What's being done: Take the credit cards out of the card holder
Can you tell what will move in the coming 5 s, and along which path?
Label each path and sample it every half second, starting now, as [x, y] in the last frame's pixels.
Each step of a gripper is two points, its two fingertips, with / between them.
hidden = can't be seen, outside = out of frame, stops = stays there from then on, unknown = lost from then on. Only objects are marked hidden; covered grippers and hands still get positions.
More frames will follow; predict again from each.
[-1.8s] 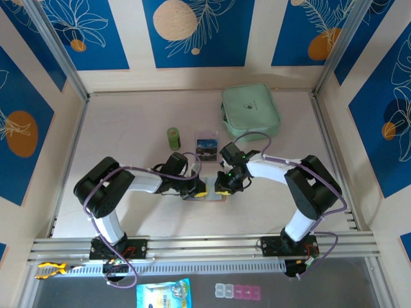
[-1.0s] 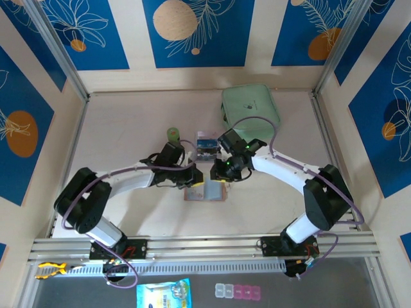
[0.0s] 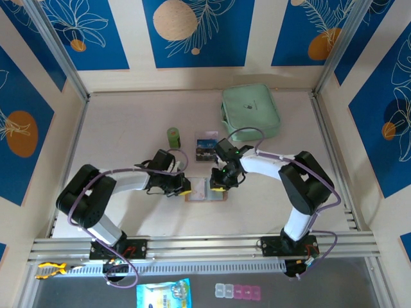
robot's right gripper: [214, 188]/[217, 189] [204, 182]/[209, 183] [200, 185]/[205, 186] [199, 186]/[203, 187] [202, 187]/[206, 188] [204, 187]/[208, 187] [203, 187]/[207, 188] [199, 190]/[203, 191] [202, 190]/[206, 191] [203, 185]/[207, 186] [206, 186]/[210, 187]

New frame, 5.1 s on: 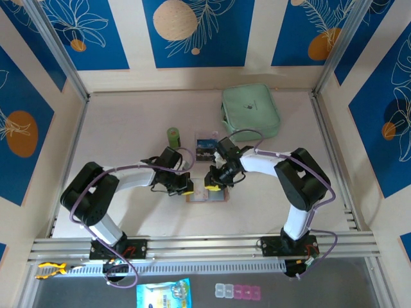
white patterned credit card: [201, 189] [200, 189] [200, 189] [206, 185] [212, 182] [215, 165] [213, 139] [212, 134] [210, 131] [208, 132] [207, 134]
robot's left gripper: [193, 191]/[193, 191] [193, 192]/[193, 192] [193, 192]/[193, 192] [193, 192]/[193, 192] [192, 192]/[192, 192] [192, 189]/[192, 189] [184, 186]/[184, 186] [176, 186]/[177, 186] [175, 186]/[175, 186] [175, 186]/[175, 186] [178, 184]/[179, 184]
robot's right gripper: [207, 187]/[210, 188] [205, 189]/[208, 190] [207, 189]/[208, 189] [214, 187]/[214, 187] [217, 183]/[218, 183] [219, 166]/[219, 166] [219, 137]/[219, 136] [215, 132]/[215, 131] [214, 128]/[214, 127] [214, 131]/[214, 129] [218, 134]/[219, 130]

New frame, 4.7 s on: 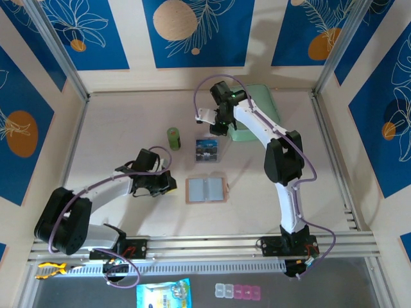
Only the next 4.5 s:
brown card holder with clear sleeves: [206, 190] [206, 190] [207, 190] [209, 190] [213, 188] stops
robot's left gripper: [175, 188]/[176, 188] [183, 183]/[183, 183] [194, 190]/[194, 190] [198, 191]/[198, 191] [202, 189]/[202, 189] [205, 189]/[205, 189] [185, 174]/[190, 172] [133, 159]/[156, 158] [116, 154]/[139, 154] [122, 150]/[144, 151]
robot's right gripper: [215, 132]/[215, 130] [221, 143]/[225, 136] [219, 161]/[224, 159] [213, 180]/[218, 180] [213, 189]/[217, 189] [213, 190]/[217, 190] [222, 173]/[230, 173] [254, 149]/[275, 150] [265, 142]/[286, 144] [259, 143]/[280, 143]

